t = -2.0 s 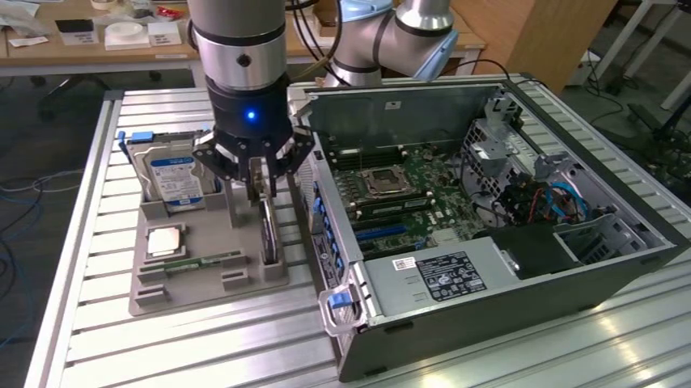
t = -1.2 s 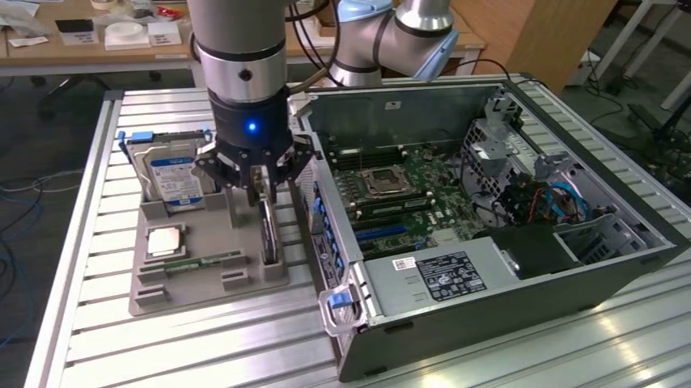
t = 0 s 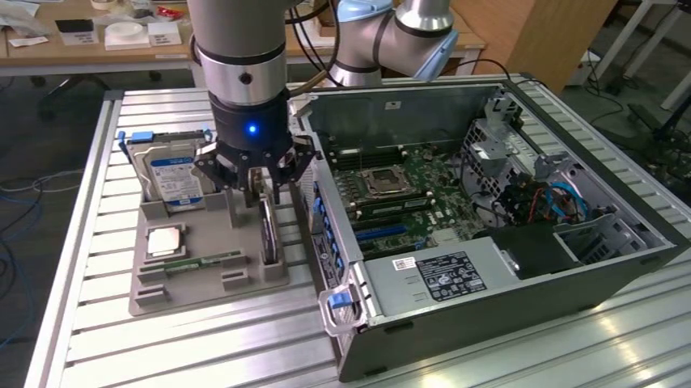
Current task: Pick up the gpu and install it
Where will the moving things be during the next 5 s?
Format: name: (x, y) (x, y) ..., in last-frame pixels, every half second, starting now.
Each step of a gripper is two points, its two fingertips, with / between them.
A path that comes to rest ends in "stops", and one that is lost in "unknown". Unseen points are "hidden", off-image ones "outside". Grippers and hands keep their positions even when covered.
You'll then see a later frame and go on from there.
gripper: (273, 199)/(253, 202) (276, 199)/(251, 202) (276, 202)/(252, 204) (276, 203)/(252, 206) (276, 204)/(252, 207) (276, 208)/(252, 210) (276, 211)/(253, 214) stops

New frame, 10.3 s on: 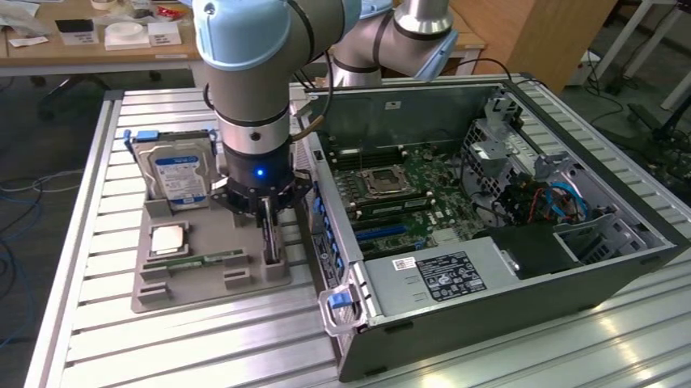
graphics card: (269, 221) (269, 221) (268, 221) (267, 221) (267, 221) (266, 221) (265, 218) (265, 212) (264, 204) (263, 196) (263, 187)
gripper: (273, 220)/(261, 221) (273, 220)/(261, 221) (273, 220)/(261, 222) (271, 220)/(259, 222) (271, 220)/(259, 222) (271, 220)/(259, 222) (270, 218)/(259, 219) (270, 212)/(258, 213) (269, 205)/(257, 207) (269, 197)/(256, 199) (268, 188)/(255, 190)

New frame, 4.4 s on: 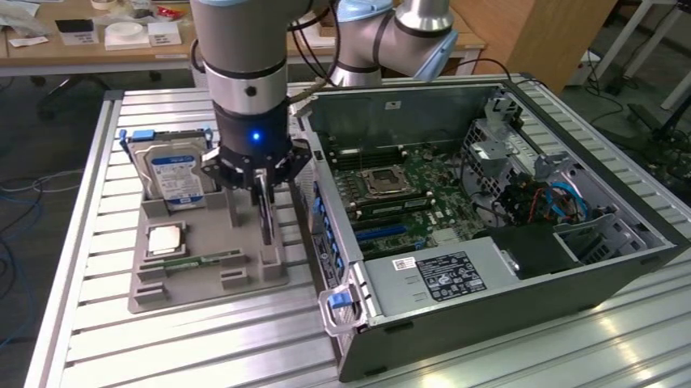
graphics card: (263, 198) (263, 189) (262, 180) (261, 171) (261, 163) (260, 154) (259, 145) (259, 140) (258, 135) (258, 130) (258, 128)
gripper: (269, 199)/(257, 201) (268, 190)/(256, 191) (268, 180)/(254, 182) (267, 171)/(254, 172) (266, 160)/(252, 161) (266, 149)/(251, 150) (265, 140)/(250, 141) (264, 133)/(249, 134) (264, 127)/(249, 129) stops

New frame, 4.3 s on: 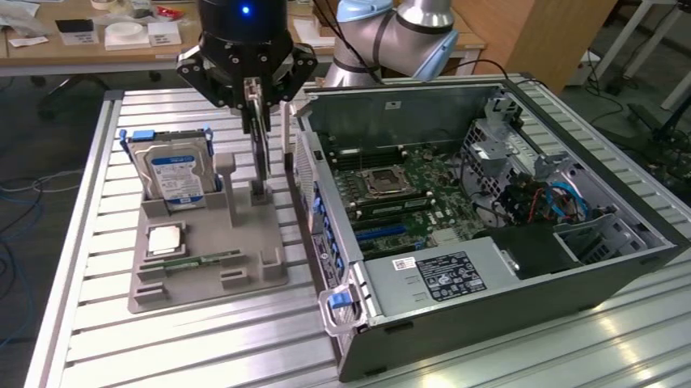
graphics card: (258, 131) (258, 129) (258, 126) (258, 123) (258, 121) (270, 120) (282, 119) (295, 118) (312, 116) (330, 114) (349, 112)
gripper: (264, 127)/(249, 128) (264, 125)/(249, 127) (264, 120)/(248, 121) (264, 119)/(248, 120) (264, 119)/(249, 120) (271, 118)/(255, 119) (282, 117)/(267, 118) (297, 116)/(282, 117) (313, 114)/(298, 115) (331, 113)/(317, 114) (348, 111)/(335, 112)

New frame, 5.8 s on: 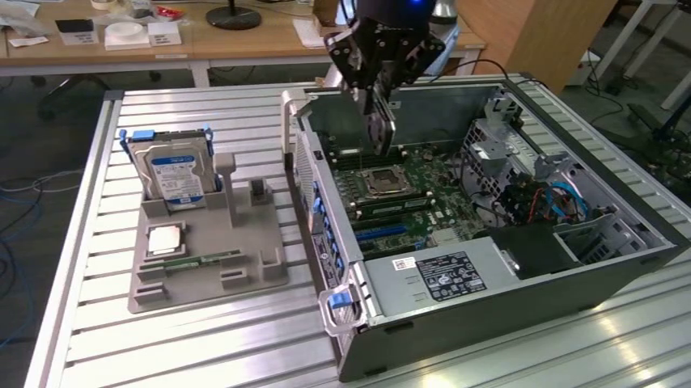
graphics card: (377, 109) (392, 108) (408, 106) (424, 105) (438, 103) (452, 102) (467, 101) (480, 99) (492, 98) (502, 97) (512, 96)
gripper: (376, 108)/(363, 109) (392, 107)/(379, 108) (407, 105)/(395, 106) (422, 104)/(411, 105) (438, 103)/(426, 104) (452, 102)/(441, 103) (466, 101)/(455, 101) (480, 99)/(470, 100) (494, 98)/(483, 99) (506, 97)/(496, 98) (514, 97)/(504, 97)

